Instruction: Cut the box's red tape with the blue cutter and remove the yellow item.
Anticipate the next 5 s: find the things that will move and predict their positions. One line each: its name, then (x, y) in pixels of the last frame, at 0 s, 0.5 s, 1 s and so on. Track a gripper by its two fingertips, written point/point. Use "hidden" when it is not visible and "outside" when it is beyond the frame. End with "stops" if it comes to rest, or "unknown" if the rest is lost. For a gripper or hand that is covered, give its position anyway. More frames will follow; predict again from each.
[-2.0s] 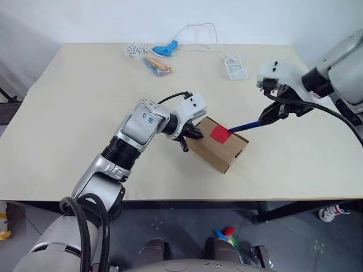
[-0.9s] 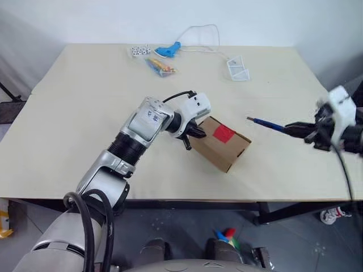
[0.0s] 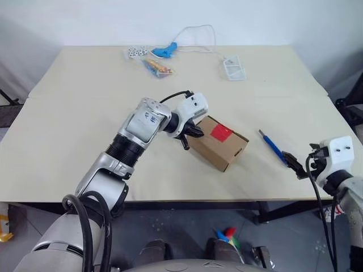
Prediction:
cardboard box with red tape: (218, 143) (210, 138) (210, 138) (207, 144) (203, 146) stops
left gripper: (202, 136)/(204, 134) (179, 125)/(181, 123) (181, 151)/(183, 148) (184, 151)/(186, 149) (180, 146)/(182, 143) (170, 133)/(171, 131) (193, 127)/(195, 125) (199, 141)/(200, 139) (197, 143)/(199, 141) (195, 143)/(197, 142) (190, 145)/(192, 143)
right gripper: (285, 163)/(282, 152) (252, 121)/(258, 116) (236, 128)/(239, 126) (227, 141)/(228, 139) (224, 146)/(226, 142) (235, 135)/(238, 130) (211, 136)/(212, 134) (214, 141)/(216, 139) (219, 144)/(220, 142) (225, 159)/(226, 157) (219, 160)/(221, 158)

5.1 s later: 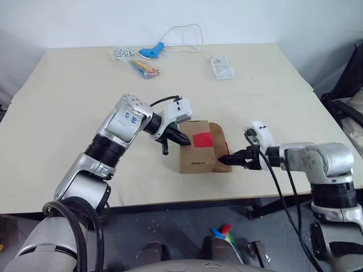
cardboard box with red tape: (204, 147) (200, 147) (200, 147) (202, 146) (209, 143) (216, 141) (216, 133) (213, 136) (208, 141) (210, 140) (213, 142)
blue cutter: (267, 148) (264, 147) (265, 147) (268, 147) (274, 149) (278, 151) stops
left gripper: (189, 145)/(191, 143) (185, 148)/(188, 146) (185, 149)/(188, 147) (187, 149)/(190, 147) (191, 146)/(193, 145) (195, 144)/(197, 142) (190, 144)/(193, 142) (184, 137)/(187, 135) (175, 112)/(178, 110) (187, 142)/(189, 139) (180, 146)/(183, 144)
right gripper: (218, 160)/(219, 158) (208, 145)/(209, 143) (209, 146)/(210, 145) (214, 147)/(214, 146) (221, 144)/(222, 142) (229, 141)/(229, 139) (226, 130)/(227, 128) (223, 129)/(224, 127) (223, 130)/(225, 128) (226, 129)/(227, 127) (238, 136)/(240, 134)

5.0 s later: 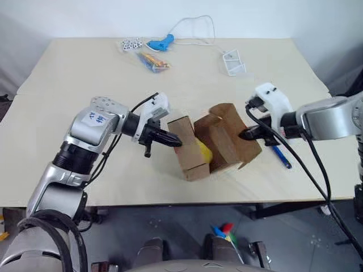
cardboard box with red tape: (213, 142) (211, 150) (213, 148) (216, 144) (216, 144) (213, 144) (212, 146) (213, 147) (220, 147) stops
yellow plush toy: (199, 151) (196, 156) (200, 156) (202, 152) (201, 152) (196, 152) (192, 153) stops
left gripper: (180, 146)/(183, 144) (169, 158)/(170, 155) (170, 143)/(172, 141) (185, 125)/(187, 123) (191, 140)/(193, 138) (180, 145)/(182, 143) (176, 149)/(178, 147) (172, 152)/(174, 150) (172, 153)/(174, 151) (154, 133)/(156, 131) (187, 138)/(189, 114)
right gripper: (238, 136)/(240, 134) (239, 144)/(241, 142) (236, 142)/(238, 140) (239, 139)/(241, 136) (239, 138)/(241, 136) (237, 140)/(239, 137) (234, 144)/(236, 142) (229, 151)/(230, 149) (243, 148)/(263, 137) (269, 166)/(277, 136) (286, 169)/(295, 137)

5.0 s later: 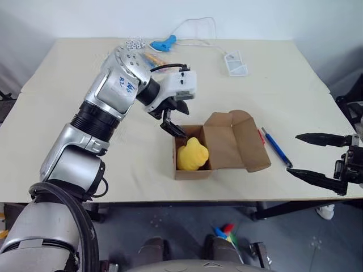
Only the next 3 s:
cardboard box with red tape: (219, 146) (221, 147) (221, 147) (219, 148) (211, 145) stops
yellow plush toy: (192, 154) (194, 154) (194, 155) (198, 134) (182, 74) (140, 81) (95, 122)
left gripper: (187, 138)/(189, 114) (190, 163)/(199, 141) (197, 161)/(200, 147) (202, 134)/(202, 124) (182, 71)/(184, 66) (140, 78)/(140, 73) (96, 117)/(94, 113)
right gripper: (286, 169)/(295, 137) (286, 186)/(299, 153) (283, 184)/(297, 150) (290, 177)/(304, 145) (303, 146)/(317, 115) (298, 132)/(307, 102) (291, 126)/(292, 97)

